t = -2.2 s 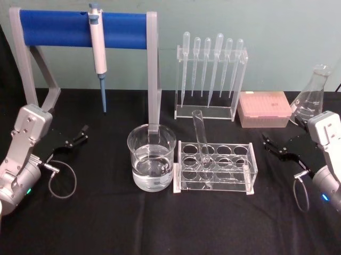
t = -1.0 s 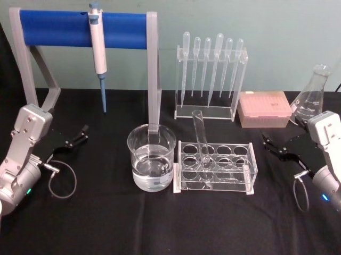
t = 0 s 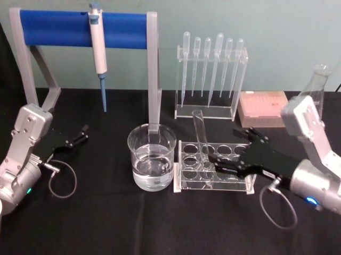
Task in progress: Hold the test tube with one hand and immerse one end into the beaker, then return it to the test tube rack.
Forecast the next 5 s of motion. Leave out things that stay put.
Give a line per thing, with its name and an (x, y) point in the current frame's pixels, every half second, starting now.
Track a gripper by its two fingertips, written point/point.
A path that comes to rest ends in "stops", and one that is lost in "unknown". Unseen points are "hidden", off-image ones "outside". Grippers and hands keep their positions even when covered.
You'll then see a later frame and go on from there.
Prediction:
glass test tube: (203, 149) (203, 149) (203, 149) (207, 134) (213, 116) (215, 109) stops
robot's right gripper: (210, 159)/(234, 133) (190, 145)/(212, 120) (186, 140)/(205, 123) (192, 134)/(200, 127) (205, 105)/(212, 100) (209, 90)/(216, 85) stops

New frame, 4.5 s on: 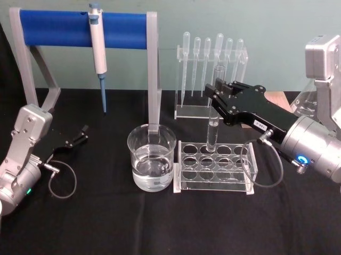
glass test tube: (215, 108) (215, 108) (215, 108) (215, 108) (215, 108) (200, 98) (161, 94) (151, 124) (151, 129) (152, 134) (152, 139)
robot's right gripper: (208, 91)/(215, 87) (208, 91)/(215, 87) (208, 91)/(215, 86) (208, 91)/(215, 87) (208, 91)/(215, 87) (194, 80)/(201, 75) (151, 78)/(157, 72) (143, 107)/(148, 102) (142, 125)/(148, 120) stops

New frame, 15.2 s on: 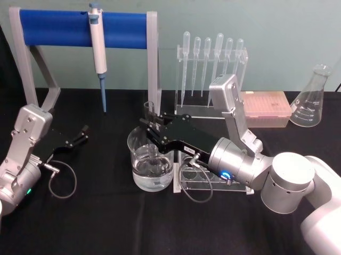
glass test tube: (152, 139) (152, 139) (148, 107) (171, 111) (194, 115) (212, 120) (209, 129) (206, 138) (204, 146) stops
robot's right gripper: (143, 124)/(149, 119) (143, 124)/(149, 119) (139, 90)/(145, 84) (162, 62)/(169, 56) (200, 87)/(207, 82) (206, 103)/(213, 99) (202, 110)/(209, 106) (197, 123)/(203, 118) (192, 131)/(202, 122) (214, 148)/(237, 132) (269, 141)/(302, 130)

